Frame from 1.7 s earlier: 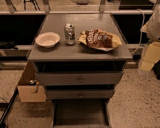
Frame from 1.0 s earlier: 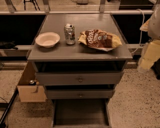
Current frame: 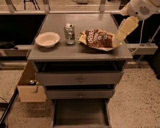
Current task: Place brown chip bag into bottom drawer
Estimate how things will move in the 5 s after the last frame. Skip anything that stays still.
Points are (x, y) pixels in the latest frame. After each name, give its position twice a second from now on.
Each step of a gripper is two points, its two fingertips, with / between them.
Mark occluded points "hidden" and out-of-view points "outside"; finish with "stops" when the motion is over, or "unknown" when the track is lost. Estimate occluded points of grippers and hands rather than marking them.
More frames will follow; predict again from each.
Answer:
brown chip bag: (100, 40) (100, 40) (100, 40) (100, 40) (100, 40) (99, 40) (99, 40) (99, 39) (98, 39) (102, 39) (114, 39)
robot gripper: (115, 43)/(120, 13) (111, 44)/(116, 19) (107, 45)/(113, 25) (104, 47)/(110, 30) (103, 52)/(107, 35) (102, 54)/(105, 38) (102, 52)/(104, 41) (102, 50)/(104, 43) (102, 48)/(103, 45) (106, 47)/(107, 44) (119, 44)/(120, 40)

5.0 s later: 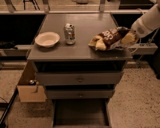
brown chip bag: (114, 39) (130, 41) (146, 42) (140, 54) (134, 66) (124, 80) (109, 93) (100, 101) (99, 100) (97, 98) (94, 96)
robot gripper: (119, 44)/(120, 40) outside outside outside outside (133, 83)/(133, 78) (117, 96)/(117, 92) (109, 103)/(109, 99) (107, 103)/(107, 98) (104, 102)/(105, 98) (101, 101)/(102, 97)

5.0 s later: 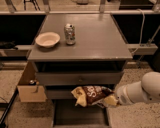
brown chip bag: (94, 96) (88, 101) (85, 106) (83, 110) (81, 108) (80, 107) (79, 106) (81, 106) (81, 107) (82, 109) (84, 110)
robot gripper: (101, 101)/(102, 97) (94, 105)/(95, 101) (90, 110)/(90, 107) (87, 114)/(87, 111) (84, 112)/(85, 109) (83, 111)/(84, 108) (83, 110)/(83, 107) (84, 110)/(85, 107) (84, 111)/(85, 109) (85, 113)/(85, 110) (86, 114)/(87, 112)

